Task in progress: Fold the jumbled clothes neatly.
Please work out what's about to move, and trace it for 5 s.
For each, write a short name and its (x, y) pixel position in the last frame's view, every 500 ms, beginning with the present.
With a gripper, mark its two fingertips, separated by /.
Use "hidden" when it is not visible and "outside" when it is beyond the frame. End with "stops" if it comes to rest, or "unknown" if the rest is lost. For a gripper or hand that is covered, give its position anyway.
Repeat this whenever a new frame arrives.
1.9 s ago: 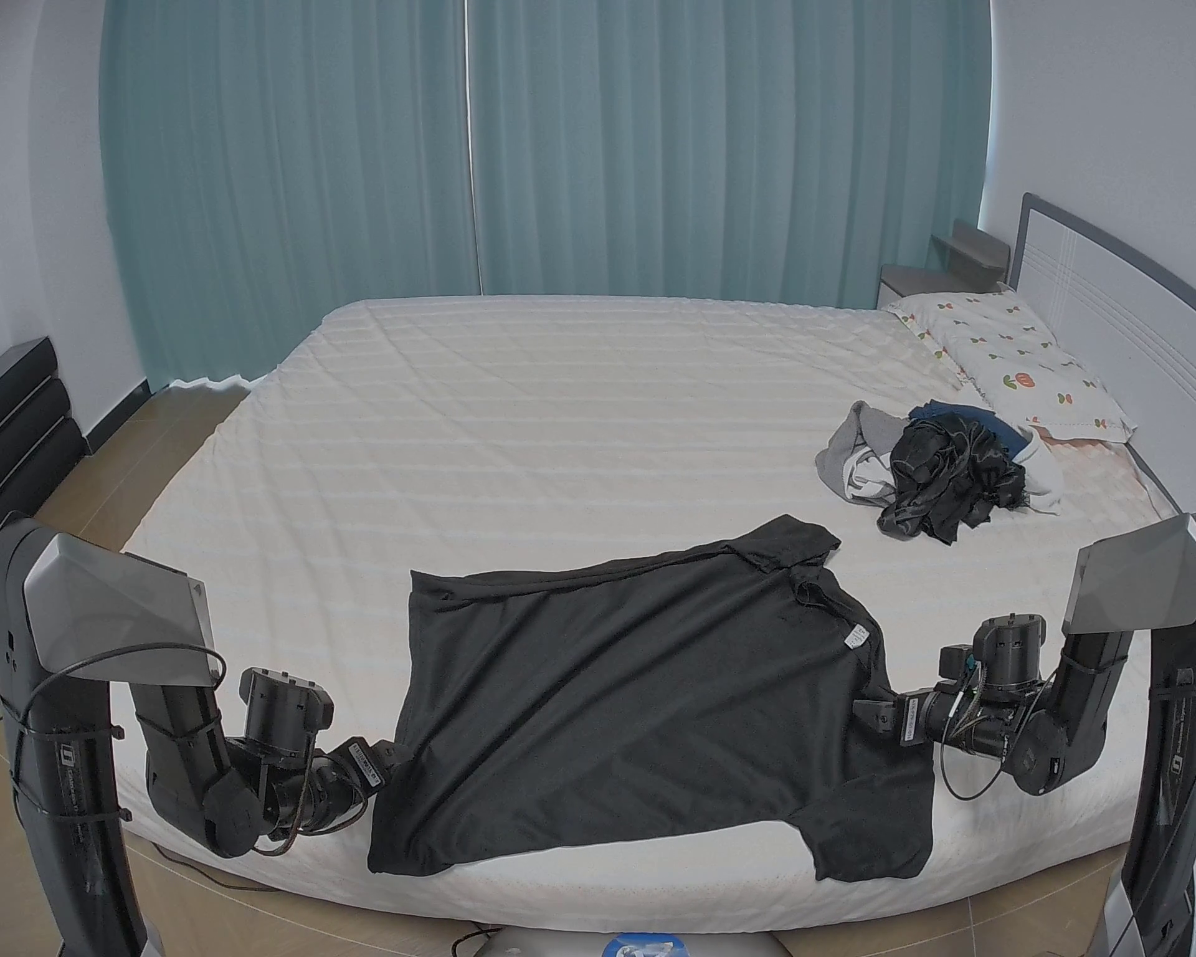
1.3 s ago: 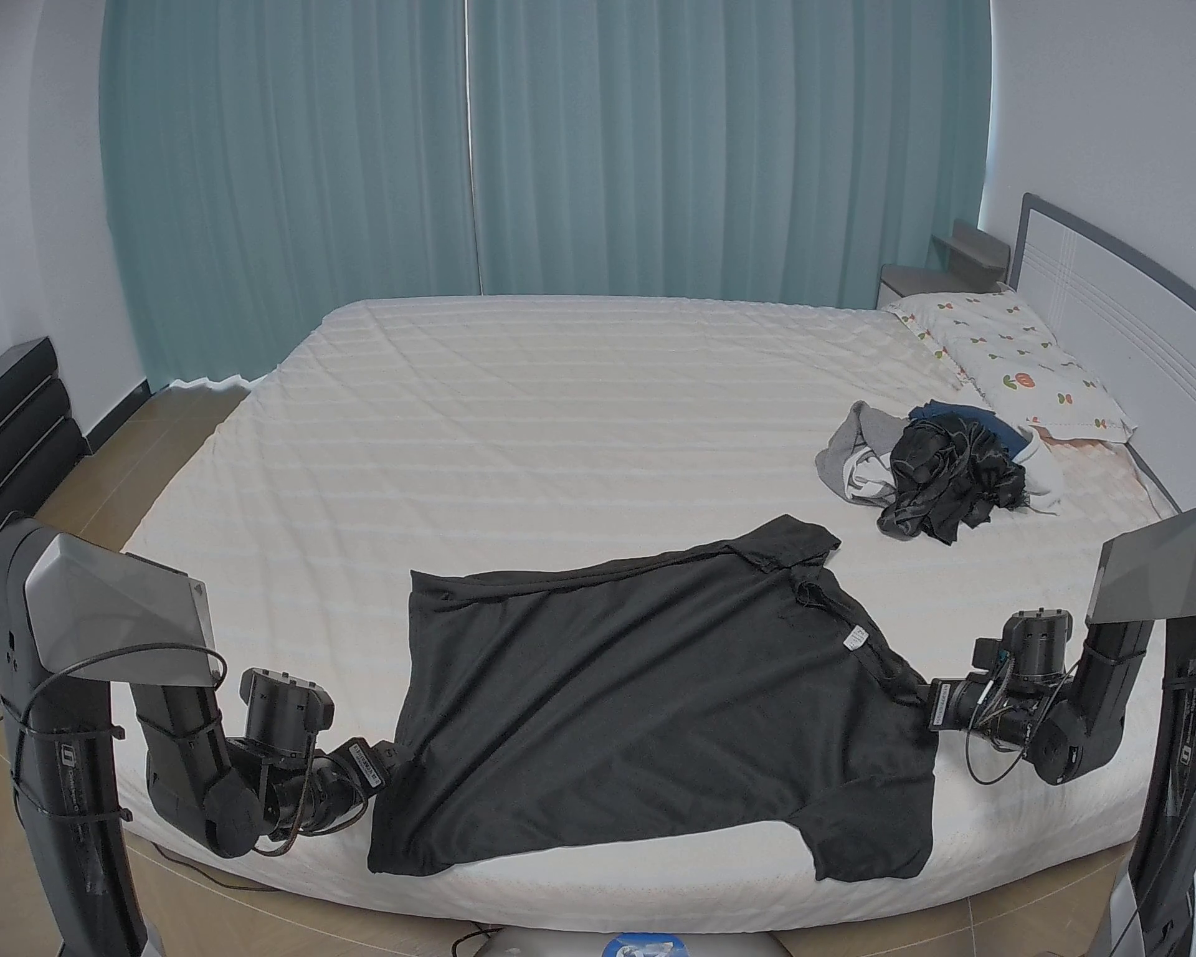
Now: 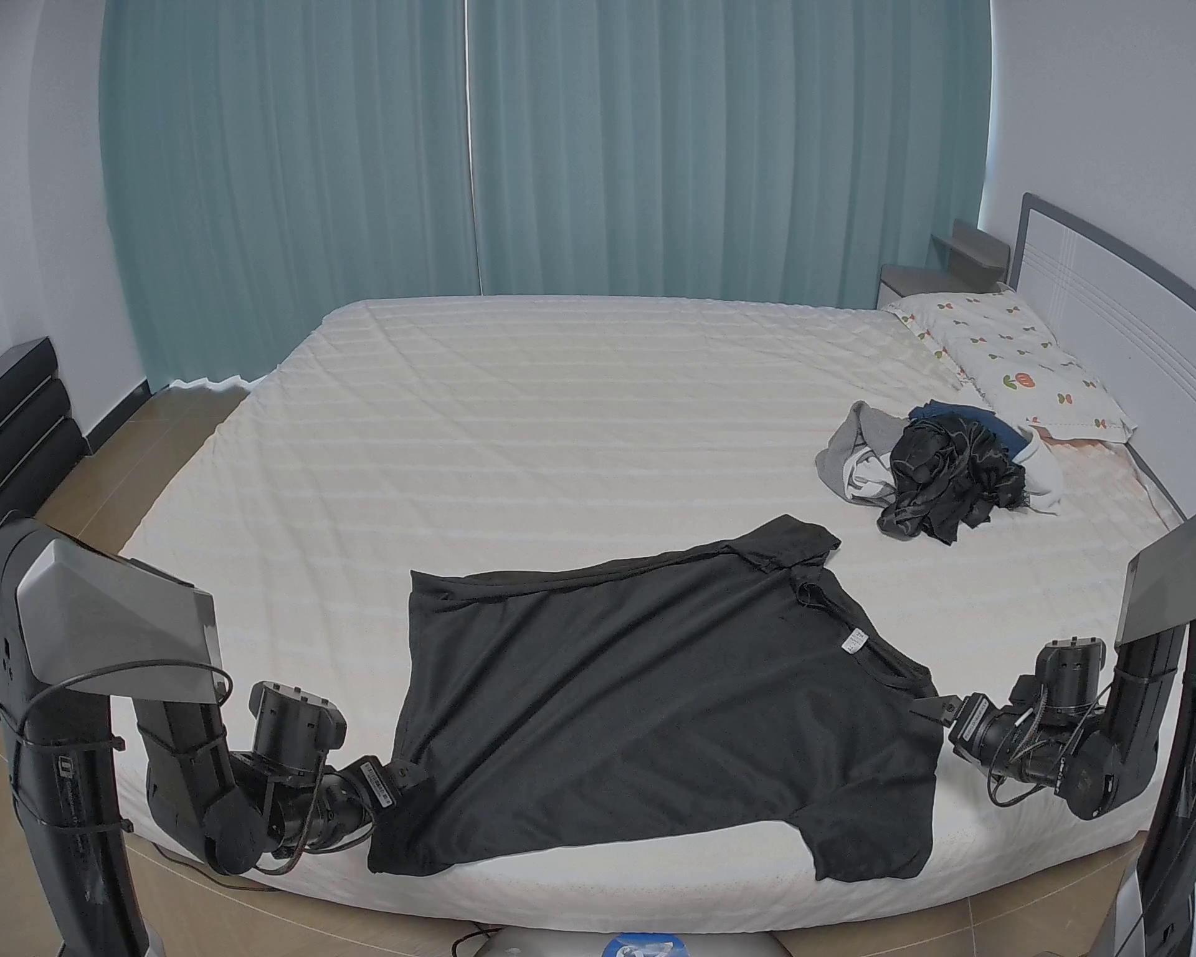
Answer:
black T-shirt: (663, 705) (663, 705) (662, 695) (662, 682) (662, 680) (662, 680) (662, 679) (660, 677) (661, 686) (655, 702) (650, 712)
robot's left gripper: (357, 813)/(425, 776) (373, 838)/(448, 808) (371, 827)/(446, 797) (374, 834)/(449, 805) (374, 838)/(450, 811) (404, 816)/(409, 814) (387, 794)/(391, 792) (377, 784)/(381, 782) (363, 778)/(366, 776) (338, 812)/(342, 811) (318, 814)/(376, 798)
robot's right gripper: (916, 700)/(958, 742) (907, 741)/(946, 782) (908, 738)/(946, 781) (916, 712)/(949, 760) (916, 712)/(949, 760) (909, 737)/(949, 776) (882, 775)/(930, 804) (901, 799)/(904, 801) (915, 830)/(918, 831) (894, 867)/(898, 867) (866, 853)/(916, 855)

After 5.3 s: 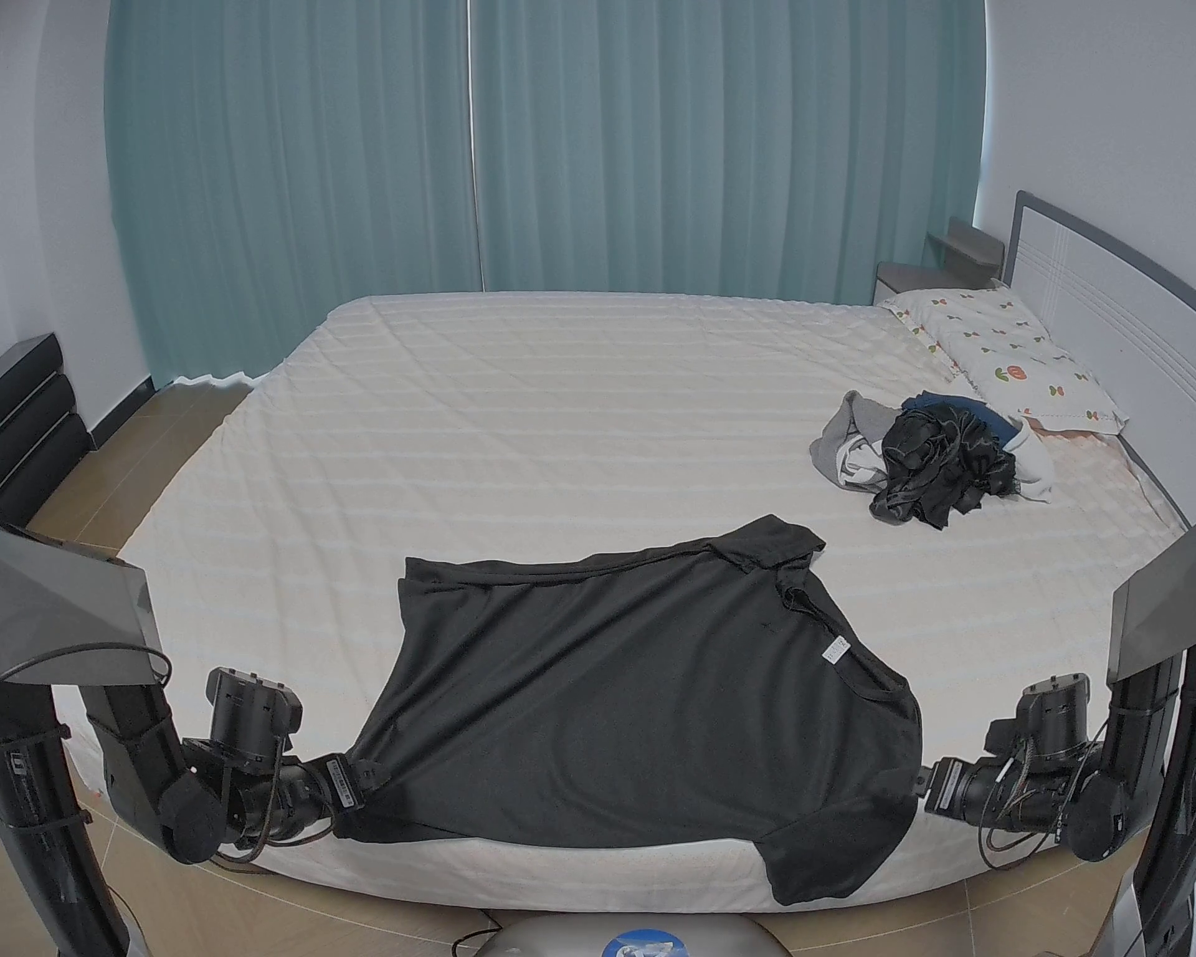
black T-shirt: (648, 712) (648, 720) (648, 732) (648, 745) (648, 750) (648, 750) (648, 750) (639, 741) stops
robot's left gripper: (307, 792)/(381, 767) (304, 758)/(372, 721) (316, 709)/(379, 661) (344, 603)/(400, 548) (377, 598)/(426, 546) (396, 615)/(447, 566) (393, 614)/(441, 568) (395, 570)/(398, 567) (387, 557)/(390, 555) (365, 567)/(400, 528) (352, 596)/(394, 542)
robot's right gripper: (886, 769)/(943, 789) (895, 749)/(950, 773) (890, 734)/(938, 769) (886, 730)/(924, 778) (881, 728)/(913, 781) stops

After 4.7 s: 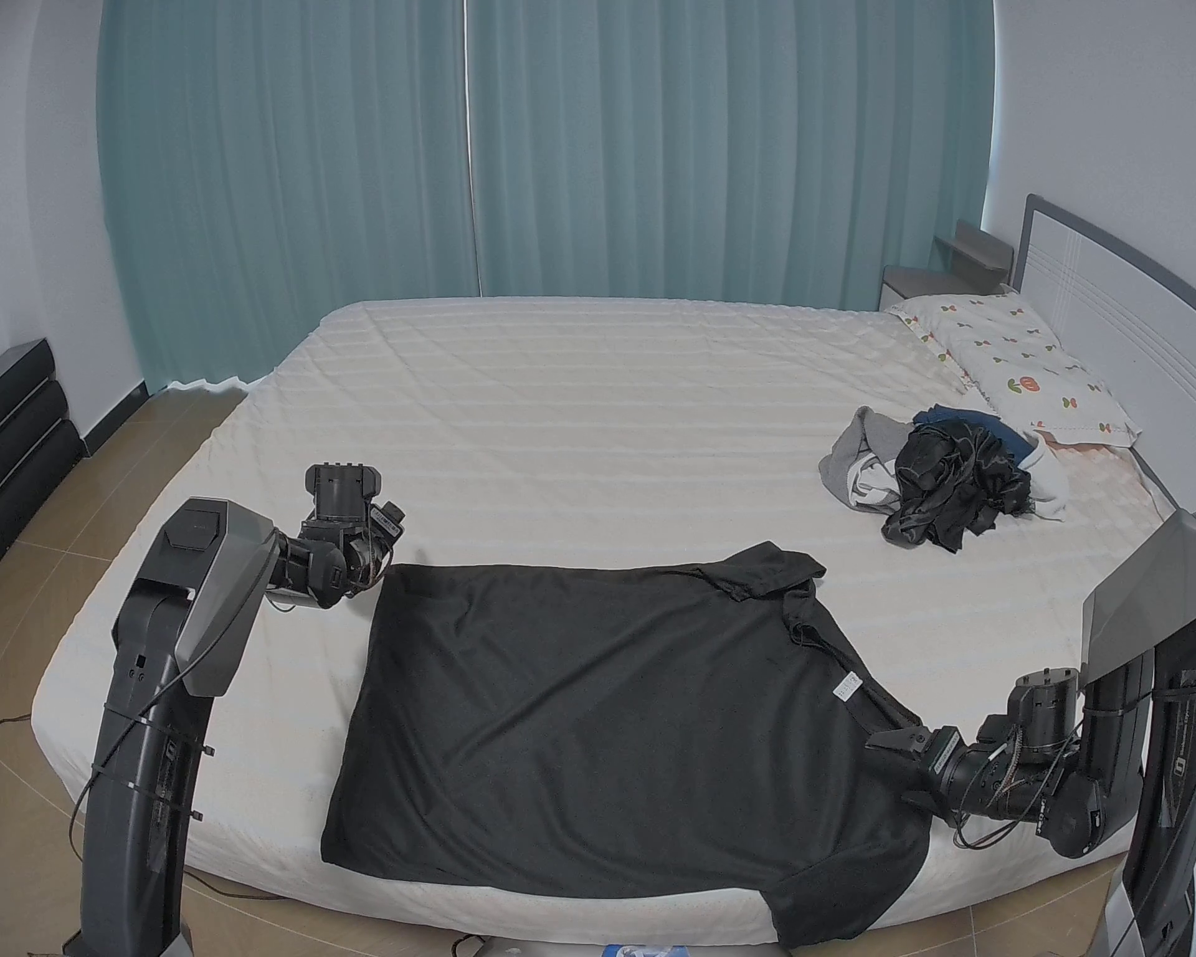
robot's left gripper: (354, 569)/(396, 516) (350, 618)/(393, 563) (345, 666)/(393, 606) (356, 690)/(397, 622) (358, 710)/(400, 646) (355, 718)/(401, 656) (357, 722)/(405, 662) (357, 725)/(405, 665) stops
robot's right gripper: (874, 736)/(907, 789) (881, 715)/(913, 768) (852, 653)/(894, 702) (744, 600)/(804, 643) (751, 591)/(810, 629) (801, 558)/(856, 595) (814, 531)/(868, 570) (757, 537)/(815, 574) (741, 557)/(798, 591) (734, 536)/(790, 572) (758, 407)/(805, 449)

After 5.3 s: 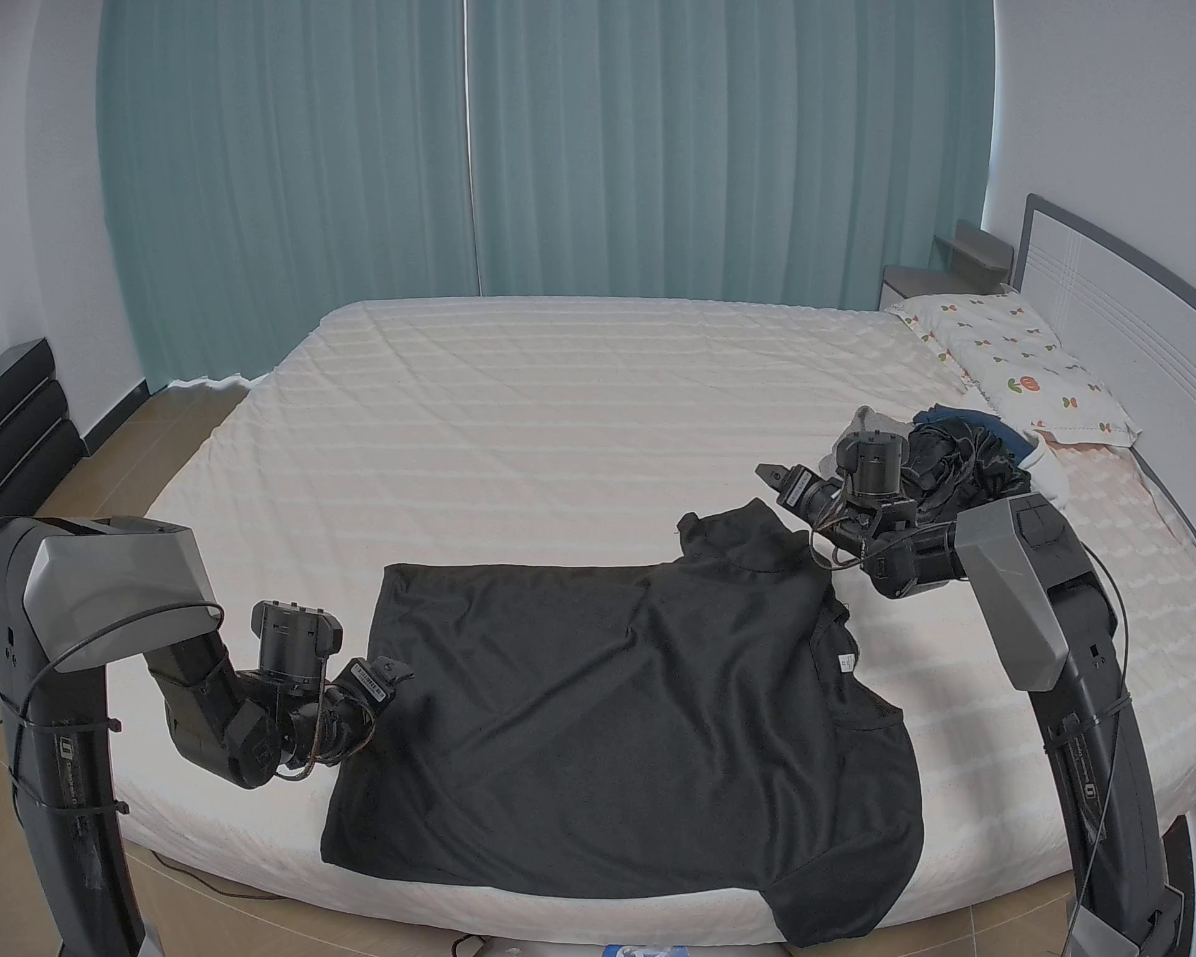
robot's right gripper: (772, 467)/(823, 502) (787, 499)/(836, 534) (785, 525)/(833, 558) (835, 522)/(838, 525) (821, 509)/(855, 532) (836, 547)/(887, 582) (870, 627)/(918, 667) (889, 696)/(927, 737) (879, 688)/(918, 728) (873, 691)/(912, 729) (911, 712)/(914, 714)

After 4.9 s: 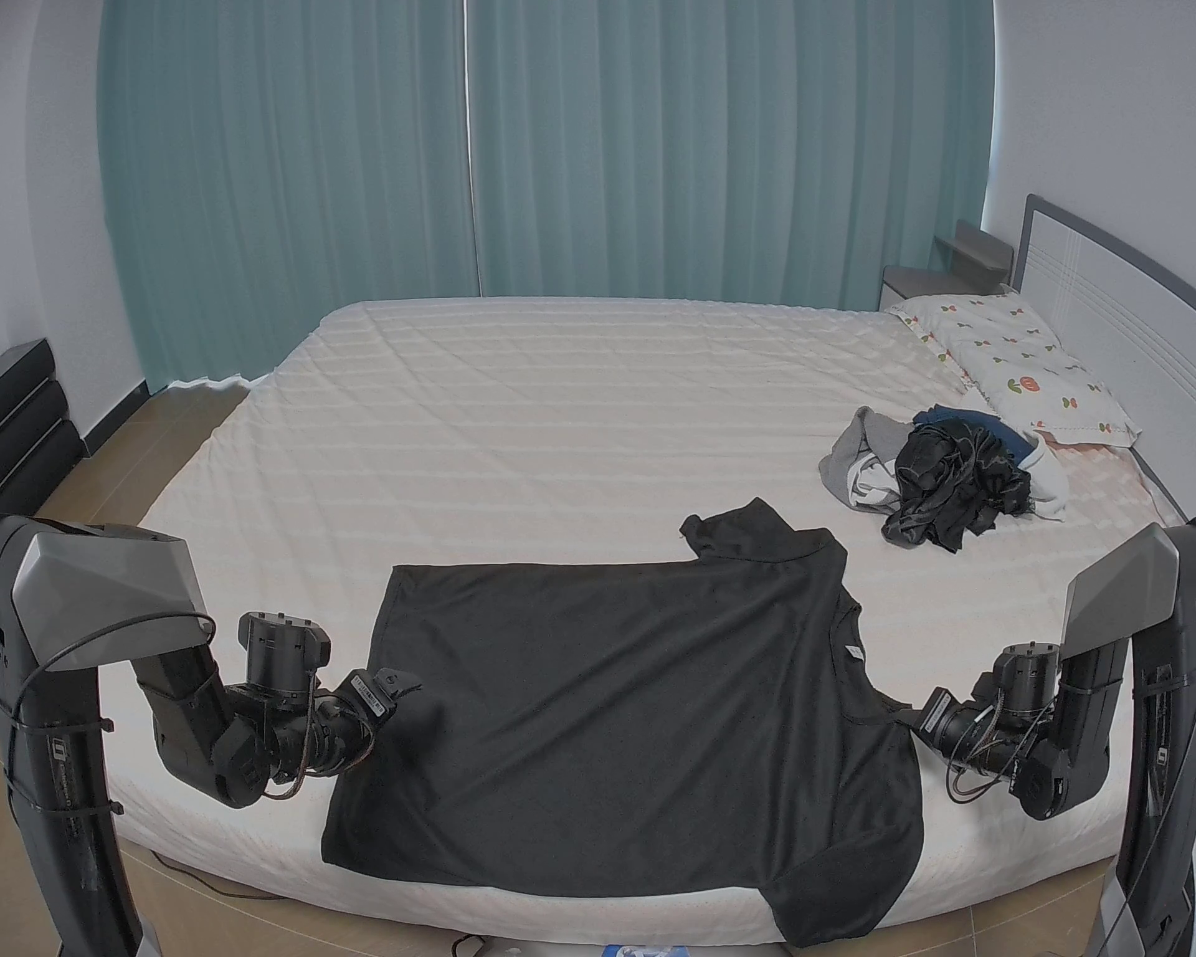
black T-shirt: (635, 723) (639, 723) (643, 723) (647, 723) (647, 723) (647, 720) (647, 702) (647, 671) stops
robot's left gripper: (366, 736)/(417, 682) (366, 737)/(417, 682) (366, 739)/(417, 685) (365, 740)/(417, 685) (359, 748)/(415, 699) (343, 773)/(403, 725) (352, 826)/(412, 776) (334, 818)/(398, 779) (330, 770)/(396, 751) (357, 780)/(426, 767) (359, 780)/(402, 771)
robot's right gripper: (906, 709)/(908, 712) (931, 718)/(934, 720) (948, 720)/(951, 722) (959, 737)/(961, 739) (943, 724)/(972, 748) (934, 695)/(977, 733) (913, 729)/(947, 778) (907, 741)/(941, 791) (901, 748)/(935, 797) (894, 755)/(931, 802) (894, 756)/(930, 803)

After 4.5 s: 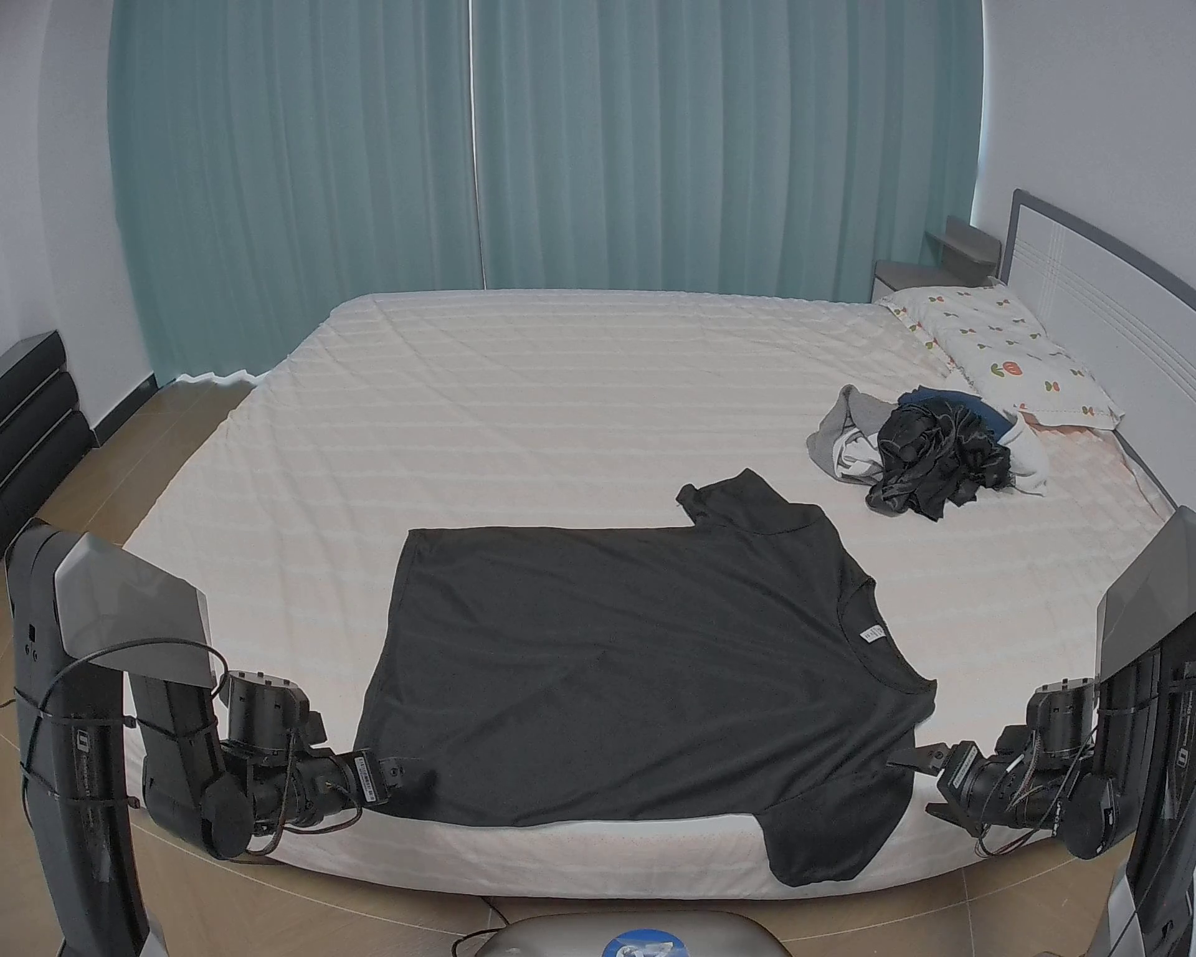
robot's left gripper: (357, 780)/(426, 767) (359, 780)/(402, 771) (359, 781)/(363, 780) (357, 758)/(360, 756) (349, 744)/(352, 742) (346, 723)/(348, 721) stops
robot's right gripper: (894, 755)/(931, 802) (894, 756)/(930, 803) (893, 757)/(930, 803) (884, 721)/(927, 757) (870, 714)/(909, 739) (885, 677)/(888, 679) (862, 637)/(881, 650) (862, 663)/(908, 698) (846, 716)/(892, 741) (842, 718)/(887, 733) (877, 745)/(879, 746)

